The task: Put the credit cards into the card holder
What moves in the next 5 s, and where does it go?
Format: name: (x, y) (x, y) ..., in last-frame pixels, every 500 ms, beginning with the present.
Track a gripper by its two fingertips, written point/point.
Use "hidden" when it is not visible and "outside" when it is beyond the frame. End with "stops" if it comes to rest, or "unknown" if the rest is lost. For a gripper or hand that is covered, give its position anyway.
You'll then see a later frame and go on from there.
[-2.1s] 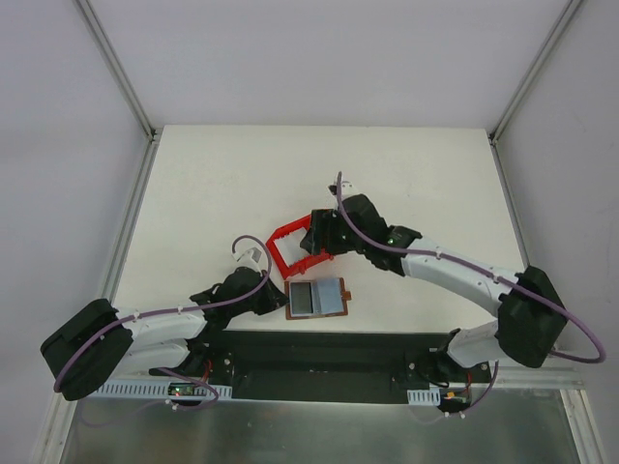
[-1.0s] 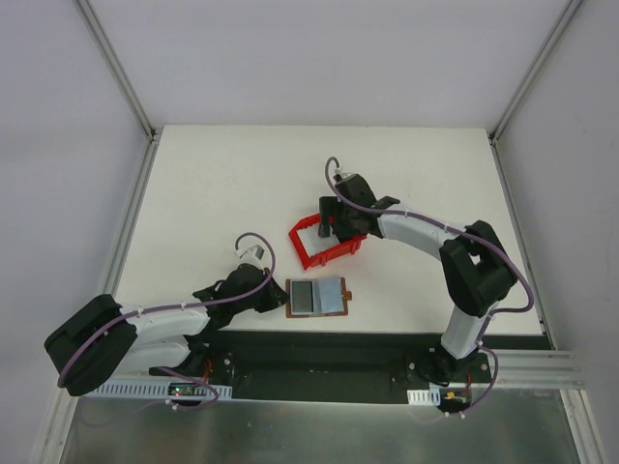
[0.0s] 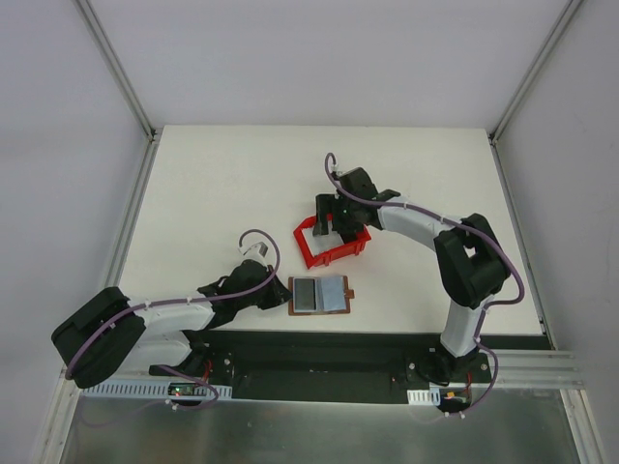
black credit card: hidden hidden hidden (334, 232) (343, 215) (353, 258) (347, 291) (332, 294) (304, 293) (321, 293) (341, 294)
robot's right gripper: (315, 233)/(338, 232) (317, 233)/(334, 232) (324, 232)/(329, 231) (333, 225)/(334, 225) (343, 208)/(343, 208) (354, 242)/(354, 242) (348, 286)/(348, 286) (336, 286)/(336, 286) (307, 284)/(307, 284) (319, 268)/(319, 268) (347, 284)/(347, 284)

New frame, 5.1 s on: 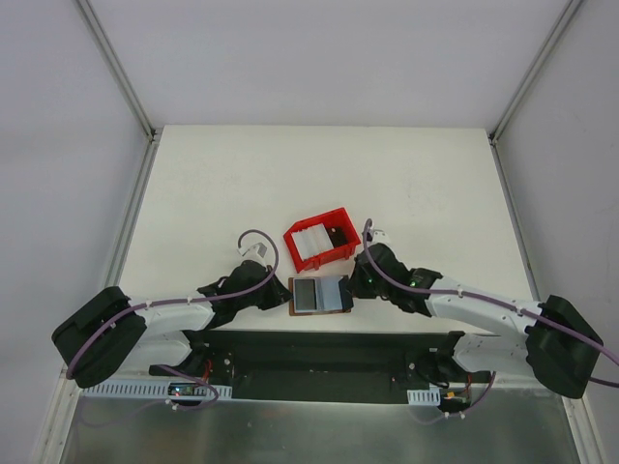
black credit card: (345, 294) (348, 290) (347, 293) (337, 290) (320, 292) (324, 291) (329, 290) stops
robot's right gripper: (347, 286)/(347, 286) (351, 282)/(351, 282) (349, 286)/(349, 286) (338, 277)/(338, 277) (316, 288)/(316, 288) (330, 281)/(330, 281) (332, 281)/(332, 281) stops

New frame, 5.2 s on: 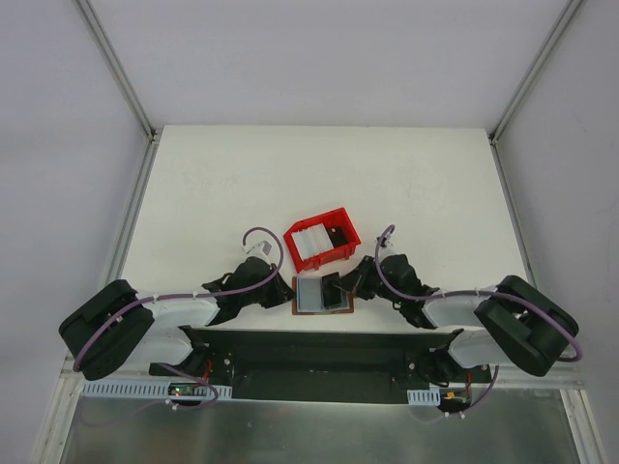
robot's right gripper: (334, 282)/(334, 282) (329, 283)/(329, 283) (329, 285)/(329, 285) (329, 288)/(329, 288) (328, 286)/(328, 286) (324, 286)/(324, 286) (320, 284)/(328, 288) (313, 287)/(324, 289) (308, 288)/(318, 290) (313, 252)/(331, 251) (318, 236)/(341, 235)

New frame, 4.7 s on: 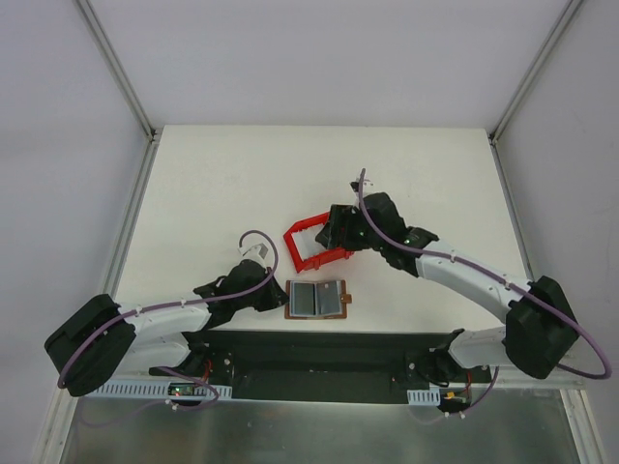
robot's right gripper: (318, 238)/(340, 237) (317, 237)/(340, 236) (312, 237)/(334, 236) (306, 237)/(328, 236) (312, 234)/(327, 234) (318, 232)/(327, 232) (325, 231)/(325, 231) (328, 232)/(328, 232) (327, 238)/(330, 238) (332, 230)/(332, 230) (330, 225)/(330, 225)

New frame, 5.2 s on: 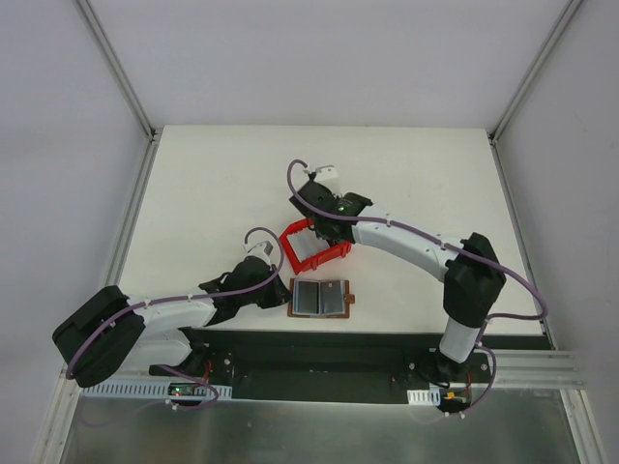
brown card holder: (319, 299) (319, 299) (318, 300) (314, 305) (312, 306) (312, 307) (312, 308) (315, 307) (317, 307) (309, 308) (309, 308)
black credit card: (332, 299) (332, 299) (331, 300) (327, 305) (325, 306) (325, 307) (324, 310) (324, 309) (324, 307) (315, 307) (308, 307)
black credit card: hidden hidden hidden (363, 304) (359, 311) (354, 305) (335, 305) (338, 304) (345, 302) (337, 304) (336, 304)
robot's left gripper: (293, 296)/(293, 296) (293, 296)/(293, 296) (293, 297)/(293, 297) (288, 303)/(288, 303) (287, 304)/(287, 304) (287, 304)/(287, 304) (287, 303)/(287, 303) (298, 296)/(298, 296) (297, 295)/(297, 295) (283, 304)/(283, 304) (281, 305)/(281, 305)
robot's right gripper: (332, 226)/(332, 226) (340, 220)/(340, 220) (362, 253)/(362, 253) (370, 304)/(370, 304) (358, 306)/(362, 307) (360, 301)/(360, 301) (334, 300)/(334, 300) (324, 299)/(324, 299) (352, 294)/(352, 294) (338, 301)/(338, 301) (329, 305)/(329, 305)

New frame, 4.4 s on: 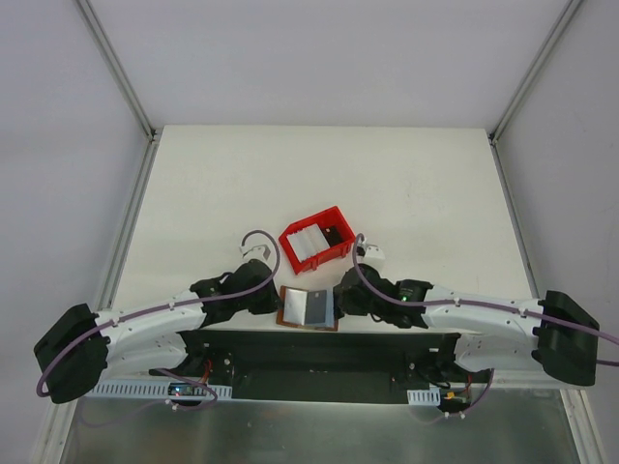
brown card holder: (309, 308) (309, 308) (309, 308) (309, 307) (309, 307) (310, 306) (314, 304) (320, 301) stops
black credit card: (316, 307) (309, 307) (302, 307) (295, 306) (295, 306) (296, 305) hidden hidden hidden hidden hidden
black credit card: (338, 304) (336, 304) (335, 304) (334, 304) (330, 305) (316, 299) (307, 301) (322, 300) stops
robot's right gripper: (339, 301)/(339, 301) (331, 305)/(331, 305) (318, 298)/(318, 298) (335, 300)/(335, 300) (333, 304)/(333, 304) (317, 297)/(317, 297) (310, 300)/(310, 300) (323, 298)/(323, 298) stops

